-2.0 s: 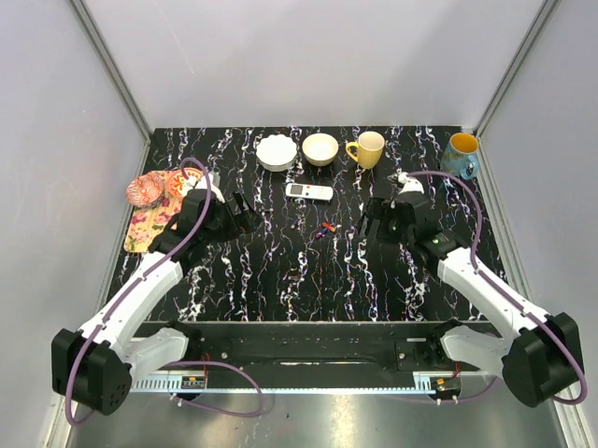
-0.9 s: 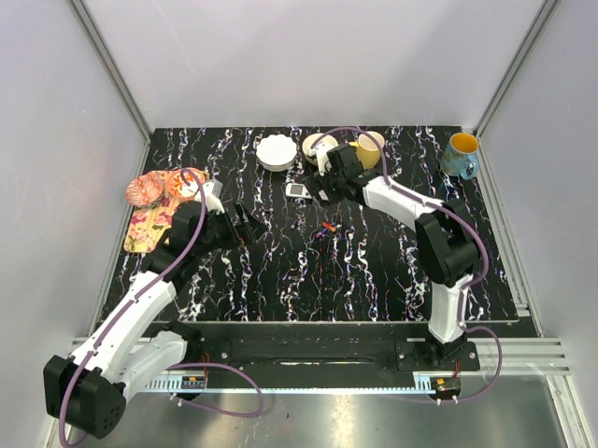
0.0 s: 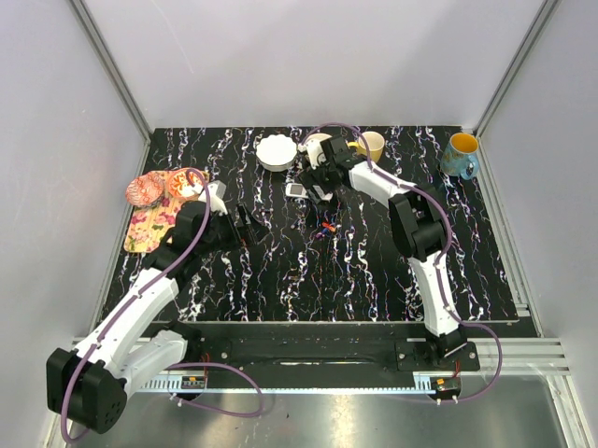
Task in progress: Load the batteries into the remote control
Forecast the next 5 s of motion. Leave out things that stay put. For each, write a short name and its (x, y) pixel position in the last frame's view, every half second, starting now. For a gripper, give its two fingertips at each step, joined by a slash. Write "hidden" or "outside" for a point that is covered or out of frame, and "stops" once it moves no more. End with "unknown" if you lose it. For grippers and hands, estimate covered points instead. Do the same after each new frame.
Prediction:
white remote control: (309, 192) (308, 193) (304, 198) (302, 201) (306, 199) (314, 212) (318, 253) (316, 265) stops
left gripper: (254, 245)/(269, 231) (255, 246)/(271, 232) (255, 246)/(270, 232) (255, 246)/(270, 232) (255, 246)/(270, 232) (254, 246)/(267, 232) (252, 246)/(262, 232) (255, 250)/(264, 238) (266, 253)/(272, 240) (306, 251)/(312, 237) (312, 256)/(330, 256)
right gripper: (305, 183)/(317, 203) (305, 186)/(315, 207) (304, 191)/(313, 213) (297, 195)/(309, 216) (300, 194)/(313, 215) (306, 213)/(322, 229) (307, 263)/(326, 271) (305, 277)/(326, 283) (310, 278)/(330, 284) (340, 269)/(357, 274) (358, 277)/(370, 277)

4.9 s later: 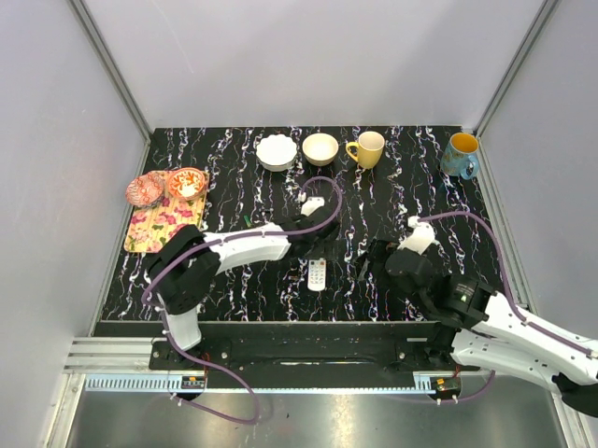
white remote control: (317, 266) (317, 266) (315, 262) (305, 242) (302, 238) (302, 234) (304, 232) (305, 239) (320, 232) (322, 236) (321, 239)
left gripper: (312, 256)/(330, 256) (309, 260)/(328, 260) (307, 256)/(326, 258) (299, 240)/(315, 233) (297, 235)/(309, 224) (297, 228)/(306, 220) (299, 227)/(307, 219) (299, 223)/(307, 215) (310, 225)/(323, 214) (314, 236)/(328, 223) (314, 238)/(329, 225)
right gripper: (358, 276)/(370, 276) (359, 278)/(370, 278) (358, 278)/(369, 277) (347, 264)/(360, 277) (318, 254)/(338, 273) (300, 253)/(311, 263) (296, 254)/(307, 261) (300, 258)/(311, 266) (315, 252)/(328, 263) (313, 255)/(329, 267) (313, 257)/(329, 269)

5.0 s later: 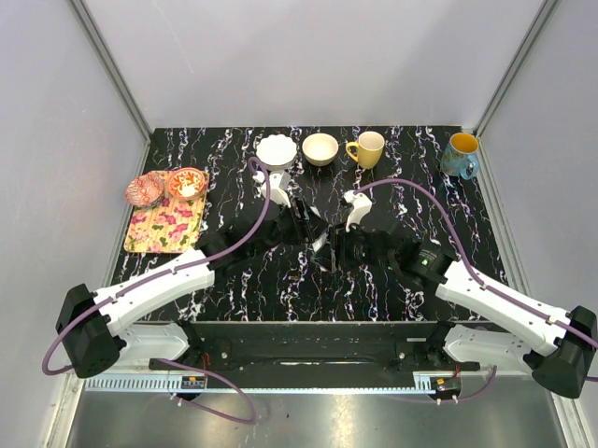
white remote control: (320, 239) (320, 237) (293, 239) (278, 235) (275, 236) (268, 234) (267, 232) (267, 233) (268, 233) (271, 235) (275, 237)
white battery cover: (323, 259) (321, 258) (298, 258) (290, 253) (288, 253) (281, 249) (280, 247) (280, 248) (280, 249) (283, 251) (285, 253)
left gripper: (314, 238)/(329, 225) (315, 234)/(331, 221) (286, 238)/(300, 224) (267, 237)/(282, 219) (267, 239)/(279, 221) (262, 237)/(272, 218) (262, 235)/(271, 217) (263, 235)/(272, 217) (263, 237)/(273, 218) (267, 239)/(276, 220) (271, 240)/(279, 222)
right gripper: (313, 257)/(329, 269) (312, 256)/(328, 268) (309, 246)/(333, 267) (306, 261)/(320, 275) (291, 246)/(299, 253) (283, 243)/(290, 250) (280, 245)/(287, 251) (280, 245)/(287, 251) (280, 245)/(287, 251) (283, 247)/(289, 253) (286, 250)/(293, 255)

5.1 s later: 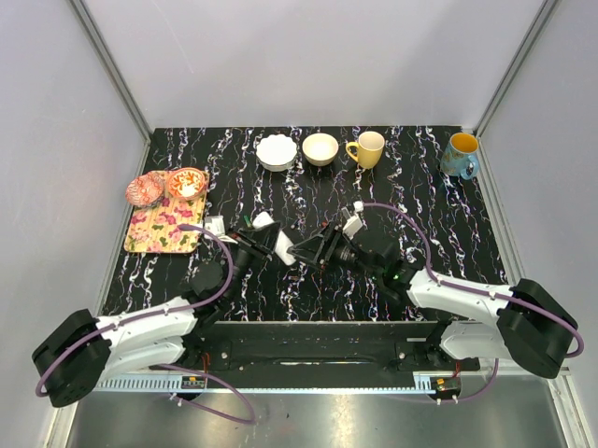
white remote control: (276, 238) (281, 240) (286, 243) (289, 244) (291, 245) stops
white battery cover: (286, 254) (291, 256) (296, 259) (298, 260) (299, 261) stops
left gripper: (272, 241)/(280, 222) (277, 244)/(286, 225) (282, 246)/(292, 228) (285, 248)/(296, 229) (286, 248)/(297, 230) stops
right gripper: (287, 250)/(293, 256) (293, 252)/(299, 258) (299, 253)/(305, 260) (301, 255)/(307, 261) (299, 258)/(305, 263) (299, 258)/(305, 263) (298, 258)/(304, 263) (300, 257)/(306, 263) (302, 257)/(308, 262) stops

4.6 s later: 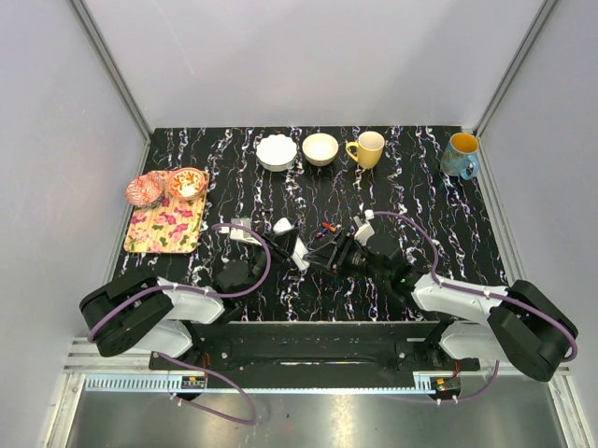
white remote control: (292, 244) (296, 248) (299, 250) (303, 251) (301, 252) (292, 252) (285, 240) (285, 242) (286, 243) stops
white battery cover: (300, 259) (303, 263) (306, 266) (309, 267) (312, 269) (320, 277) (325, 279) stops
left gripper: (288, 247)/(299, 229) (291, 251)/(302, 233) (294, 253)/(305, 236) (297, 255)/(308, 238) (295, 255)/(307, 238) (286, 254)/(297, 238) (280, 243)/(291, 225) (280, 241)/(292, 226) (279, 239)/(294, 226) (279, 237)/(296, 227) (280, 239)/(298, 231)
right gripper: (304, 257)/(309, 262) (306, 261)/(311, 266) (309, 263)/(314, 269) (313, 265)/(317, 271) (313, 267)/(318, 273) (316, 266)/(325, 277) (314, 255)/(325, 265) (305, 255)/(314, 263) (297, 255)/(303, 262) (289, 256)/(293, 261) (288, 258)/(292, 263)

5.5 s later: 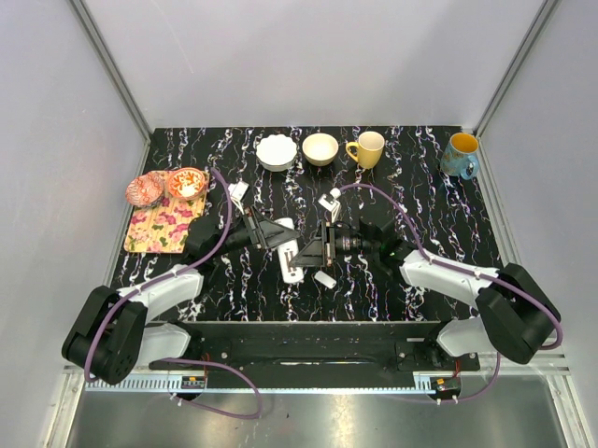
white remote control: (289, 250) (290, 254) (285, 247) (268, 245) (262, 249) (265, 254) stops
left gripper: (281, 243)/(300, 234) (282, 246)/(300, 240) (277, 241)/(294, 233) (258, 241)/(275, 229) (251, 246)/(267, 232) (255, 250)/(271, 237) stops
right gripper: (289, 262)/(292, 266) (291, 266)/(295, 271) (300, 258)/(304, 262) (319, 244)/(324, 257) (325, 237)/(331, 250) (322, 234)/(328, 245) (320, 231)/(328, 241) (317, 228)/(326, 235) (319, 225)/(329, 230) stops

